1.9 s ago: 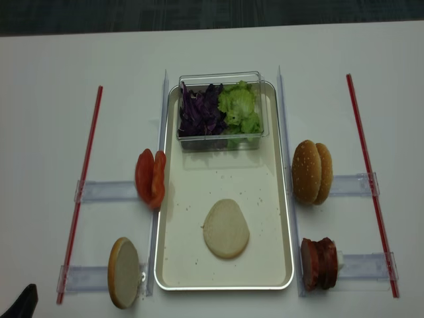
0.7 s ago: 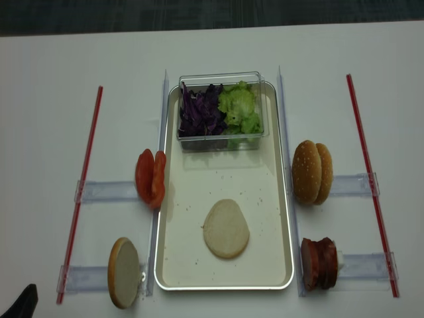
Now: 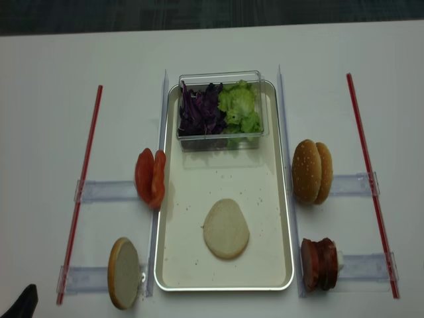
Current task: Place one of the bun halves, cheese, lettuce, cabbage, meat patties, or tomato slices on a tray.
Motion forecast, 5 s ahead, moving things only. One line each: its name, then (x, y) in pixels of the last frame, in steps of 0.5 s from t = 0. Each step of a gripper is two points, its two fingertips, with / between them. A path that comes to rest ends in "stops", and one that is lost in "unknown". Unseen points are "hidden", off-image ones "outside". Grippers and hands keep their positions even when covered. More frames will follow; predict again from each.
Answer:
right gripper: outside outside (409, 221)/(423, 219) (399, 193)/(423, 189) (387, 160)/(423, 156) (374, 124)/(418, 121) (358, 90)/(398, 87) (344, 73)/(380, 71) (339, 72)/(374, 69) (292, 72)/(324, 63) (245, 90)/(272, 79)

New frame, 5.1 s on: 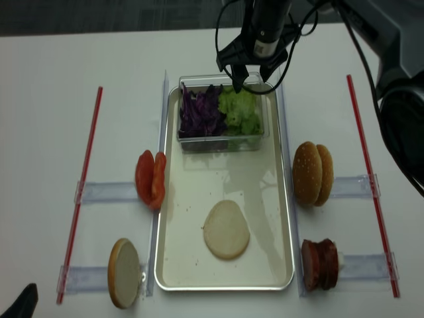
green lettuce leaf: (237, 104) (237, 104) (237, 104) (237, 104) (237, 104) (237, 105) (237, 105) (238, 105) (239, 105) (240, 101) (239, 86)
right gripper: (237, 93)/(264, 82) (231, 98)/(256, 88) (231, 99)/(254, 89) (232, 103)/(254, 94) (234, 107)/(253, 98) (234, 109)/(252, 101) (235, 109)/(252, 101) (238, 108)/(248, 102) (241, 106)/(245, 104) (241, 102)/(245, 100) (237, 82)/(241, 80)

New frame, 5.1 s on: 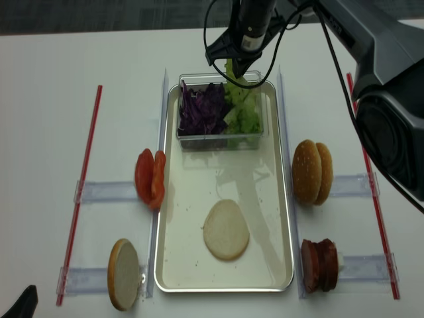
green lettuce leaf: (239, 83) (242, 94) (239, 136) (236, 178) (228, 217) (222, 231) (222, 237) (224, 240) (226, 237) (228, 235) (228, 233)
right gripper: (237, 78)/(240, 77) (240, 90)/(243, 89) (237, 132)/(240, 131) (234, 174)/(237, 172) (226, 211)/(229, 208) (219, 225)/(222, 222) (221, 230)/(224, 227) (225, 233)/(228, 230) (222, 235)/(238, 221) (218, 237)/(246, 213) (214, 234)/(247, 209)

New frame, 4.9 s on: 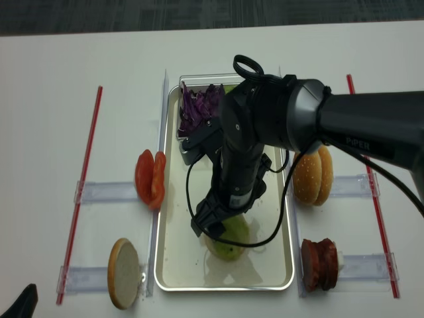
right gripper: (217, 237)/(248, 211) (208, 224)/(241, 200) (214, 198)/(245, 177) (220, 172)/(249, 154) (268, 129)/(296, 117) (328, 97)/(358, 93) (352, 96)/(384, 95) (363, 102)/(396, 103) (380, 142)/(405, 142) (397, 183)/(414, 182) (414, 224)/(423, 222)

